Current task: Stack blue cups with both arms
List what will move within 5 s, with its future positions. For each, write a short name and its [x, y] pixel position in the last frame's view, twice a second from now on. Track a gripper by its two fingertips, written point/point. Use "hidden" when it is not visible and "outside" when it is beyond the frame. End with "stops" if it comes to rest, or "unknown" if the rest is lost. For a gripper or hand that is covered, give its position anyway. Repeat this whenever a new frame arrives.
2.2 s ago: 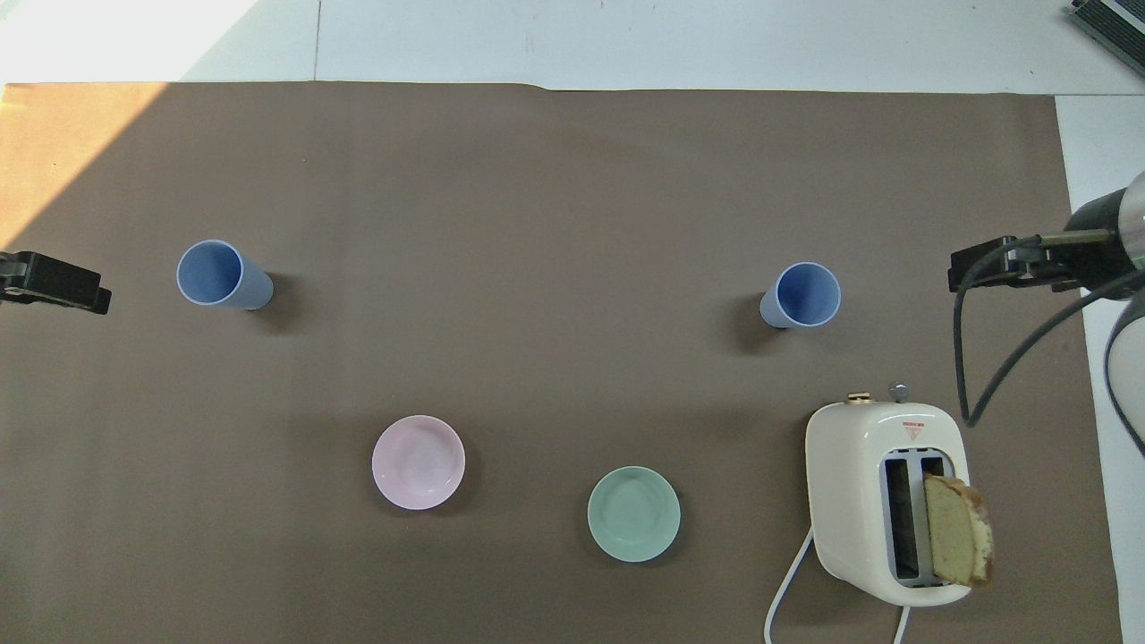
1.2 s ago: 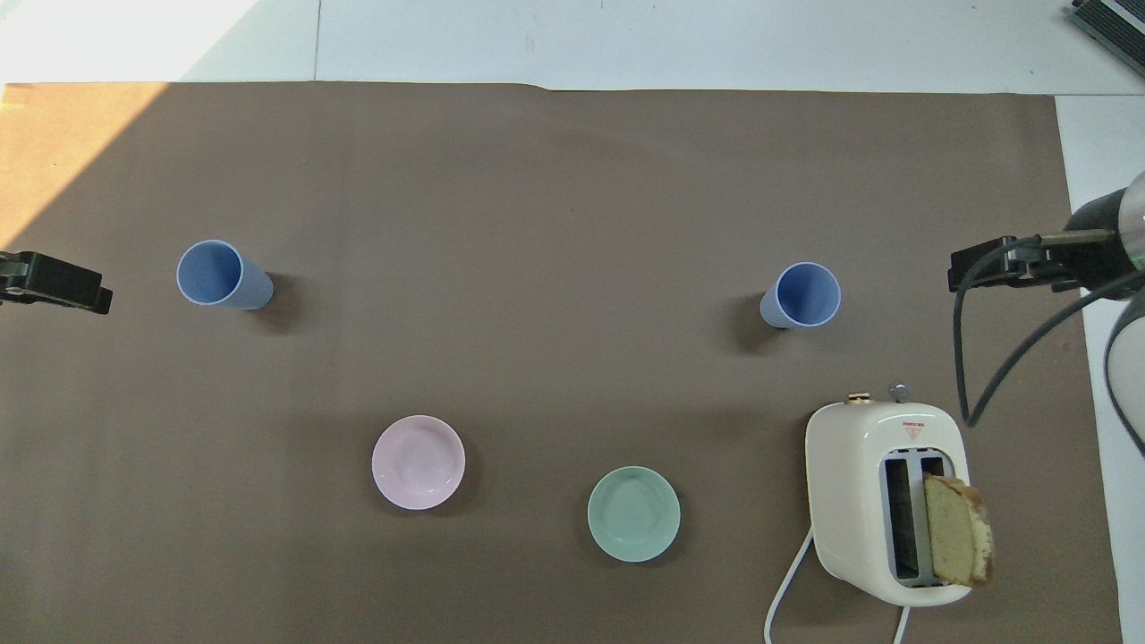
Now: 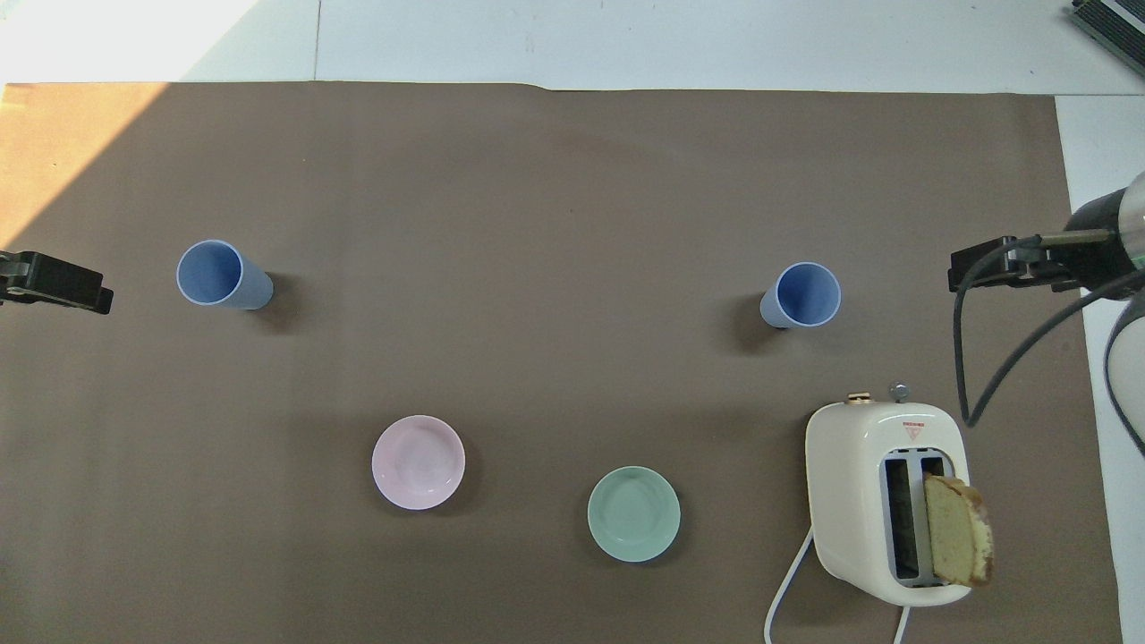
robot's left gripper: [99, 301]/outside [100, 301]/outside [106, 301]/[4, 292] [108, 301]/[7, 292] [106, 282]/[4, 273] [131, 285]/[41, 275] [170, 295]/[90, 287] [179, 287]/[109, 282] [185, 278]/[136, 274] [199, 270]/[167, 267] [200, 266]/[196, 265]

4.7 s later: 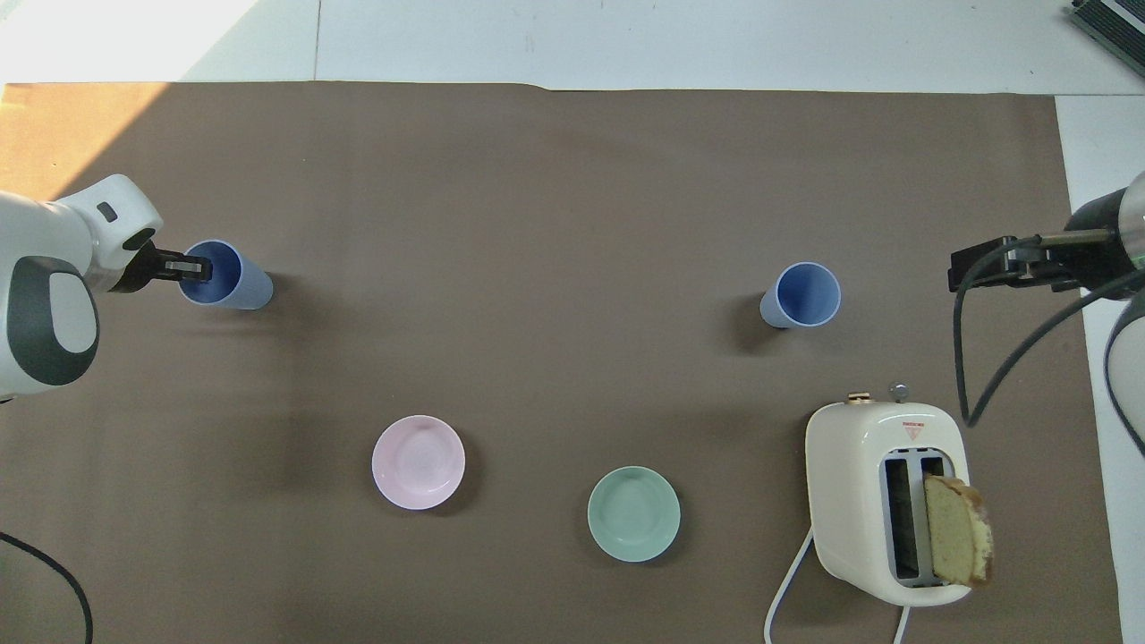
blue cup: [224, 276] [232, 263] [364, 274] [474, 302] [519, 317] [544, 326] stops
robot's left gripper: [203, 269]/[179, 267] [203, 259]/[200, 259] [329, 270]/[326, 270] [447, 303]/[444, 304] [518, 325]/[512, 326] [519, 307]/[462, 319] [371, 280]/[297, 285] [181, 258]/[93, 254] [97, 273]/[0, 265] [71, 288]/outside [72, 288]/outside
robot's right gripper: [1052, 279]/[956, 279] [1052, 279]/[956, 279] [1052, 279]/[956, 279] [1052, 279]/[956, 279] [1052, 279]/[956, 279] [1052, 279]/[956, 279] [1035, 284]/[941, 286] [955, 303]/[876, 303] [888, 295]/[821, 296] [858, 293]/[810, 294] [806, 298]/[803, 298]

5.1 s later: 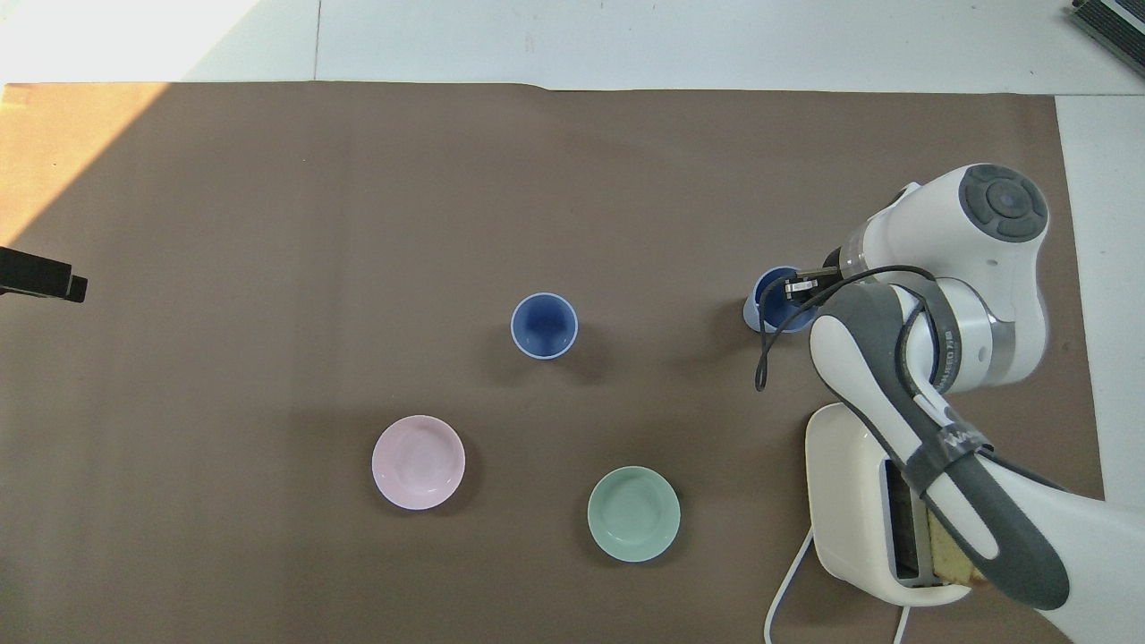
blue cup: [782, 301] [737, 284] [605, 318] [555, 307] [544, 299] [544, 311] [544, 321] stops
robot's right gripper: [805, 300]/[803, 300] [773, 292]/[770, 292] [640, 327]/[637, 326] [592, 315]/[589, 314] [579, 306]/[575, 306] [579, 318]/[576, 318] [585, 323]/[570, 321] [622, 311]/[553, 299] [807, 243]/[721, 266] [991, 253]/[896, 272] [998, 261]/[905, 269]

